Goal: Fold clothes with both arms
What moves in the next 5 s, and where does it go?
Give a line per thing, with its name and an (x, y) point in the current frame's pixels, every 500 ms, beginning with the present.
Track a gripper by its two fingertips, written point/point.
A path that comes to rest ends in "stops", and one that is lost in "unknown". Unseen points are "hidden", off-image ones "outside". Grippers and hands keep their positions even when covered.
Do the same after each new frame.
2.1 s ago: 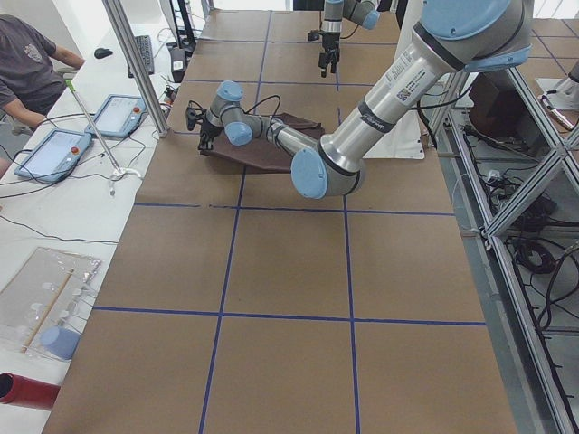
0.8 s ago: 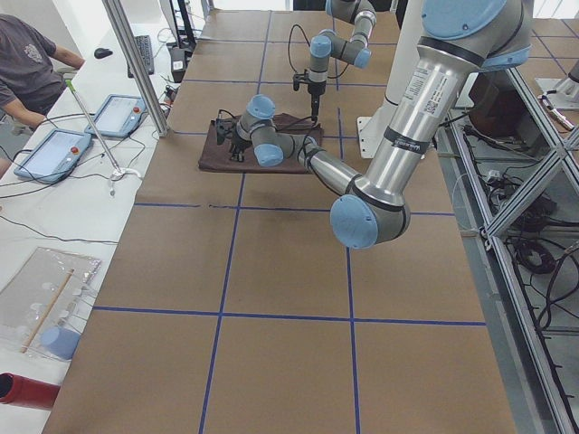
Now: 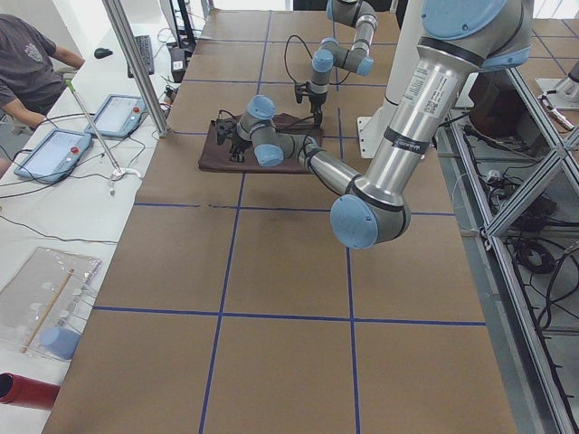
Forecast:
robot's right gripper: (316, 127)/(313, 114) (316, 112)/(311, 99) (313, 116)/(308, 104) (310, 129)/(305, 116) (314, 132)/(309, 118) (311, 128)/(306, 114) (307, 111)/(301, 97) (305, 107)/(301, 94) (307, 117)/(313, 109) (308, 124)/(315, 120) (310, 126)/(316, 122)

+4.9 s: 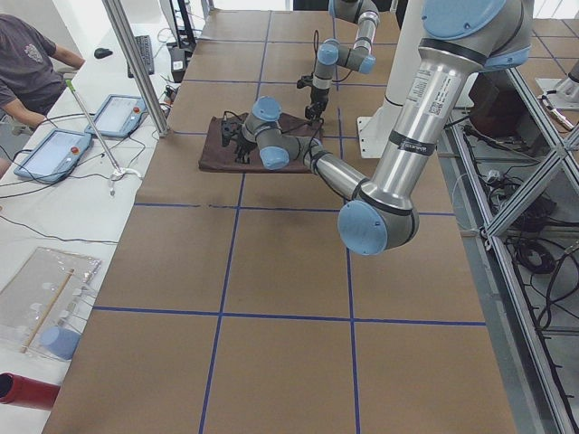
dark brown T-shirt: (262, 144) (262, 144) (263, 144) (269, 142) (275, 140) (278, 138) (282, 137) (284, 134) (284, 132) (283, 129) (280, 129)
robot's left gripper: (237, 161)/(236, 153) (237, 161)/(236, 154) (238, 161)/(237, 153) (240, 158)/(240, 150) (280, 151)/(277, 142) (325, 157)/(321, 149) (339, 165)/(335, 157) (339, 162)/(337, 158) (340, 144)/(340, 143) (332, 110)/(331, 110) (310, 110)/(310, 110)
robot's right gripper: (310, 126)/(317, 122) (308, 127)/(316, 122) (311, 127)/(312, 126) (313, 123)/(314, 122) (325, 115)/(326, 114) (330, 111)/(330, 111) (330, 111)/(330, 111) (330, 111)/(330, 111) (335, 106)/(336, 106) (329, 86)/(330, 86) (301, 85)/(302, 85)

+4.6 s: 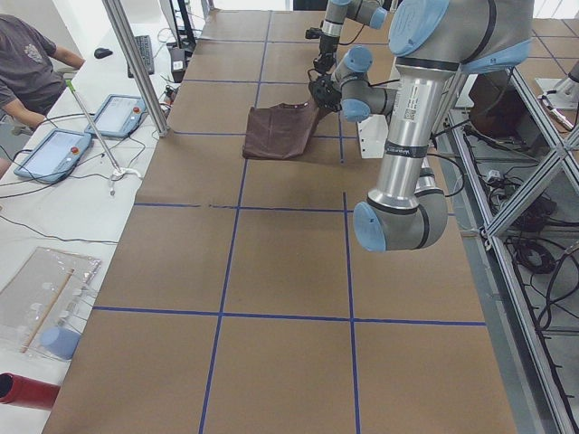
dark brown T-shirt: (283, 128) (278, 129) (273, 130) stops
robot's left gripper: (323, 106)/(323, 106) (306, 113)/(306, 112) (275, 122)/(275, 122) (235, 144)/(234, 139) (246, 147)/(243, 128) (275, 146)/(273, 137) (279, 149)/(279, 149) (276, 151)/(276, 151) (258, 145)/(258, 145) (211, 143)/(211, 143) (211, 142)/(211, 142)
robot's right gripper: (321, 84)/(321, 84) (295, 86)/(296, 86) (273, 92)/(274, 91) (235, 101)/(244, 99) (232, 89)/(246, 86) (234, 87)/(248, 84) (235, 87)/(248, 84) (234, 86)/(248, 84) (236, 85)/(249, 82) (239, 82)/(252, 80) (242, 83)/(255, 80)

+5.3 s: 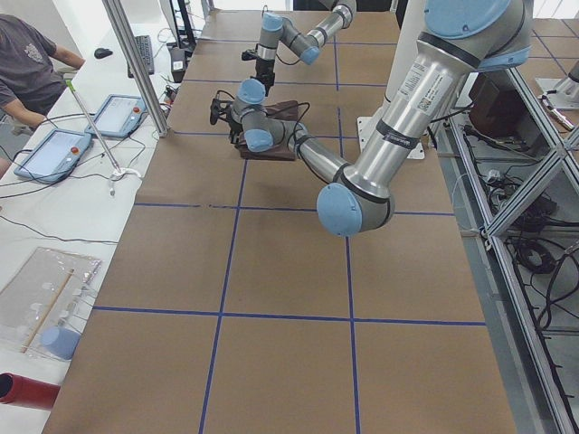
robot's right gripper: (254, 101)/(266, 97) (275, 123)/(278, 121) (282, 129)/(282, 129) (279, 130)/(279, 130) (269, 128)/(269, 128) (249, 119)/(249, 119) (239, 109)/(239, 109) (257, 115)/(263, 113) (261, 119)/(272, 116) (265, 119)/(276, 116) (269, 120)/(279, 117)

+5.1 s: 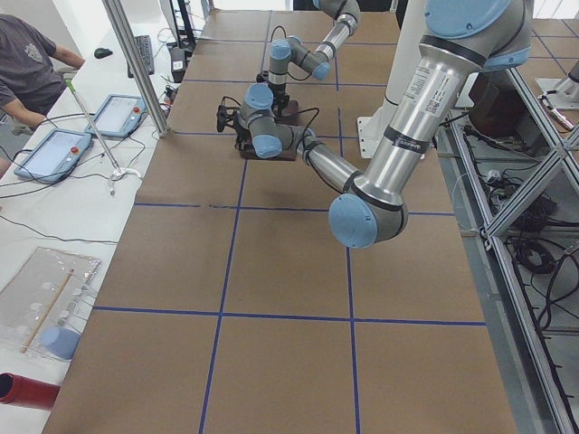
robot's right gripper: (269, 121)/(279, 117) (271, 121)/(277, 119) (273, 119)/(273, 119) (269, 116)/(269, 116) (267, 117)/(274, 116) (266, 119)/(278, 117) (267, 120)/(278, 118) (272, 119)/(272, 119) (259, 110)/(259, 110) (241, 108)/(241, 108) (231, 106)/(236, 105)

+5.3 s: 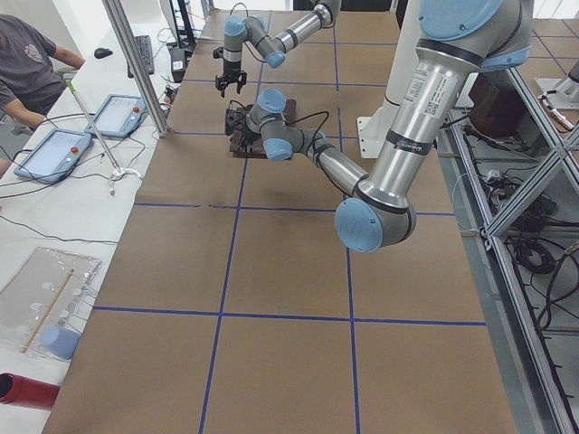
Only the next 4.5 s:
robot's left gripper: (240, 149)/(240, 145) (240, 174)/(242, 169) (222, 223)/(227, 214) (225, 277)/(231, 262) (239, 293)/(248, 264) (239, 289)/(248, 260) (242, 293)/(250, 263) (243, 290)/(250, 260) (245, 287)/(252, 257) (243, 285)/(250, 255)
robot's right gripper: (225, 98)/(238, 94) (235, 63)/(247, 58) (255, 26)/(258, 20) (276, 16)/(276, 9) (280, 18)/(280, 11) stops

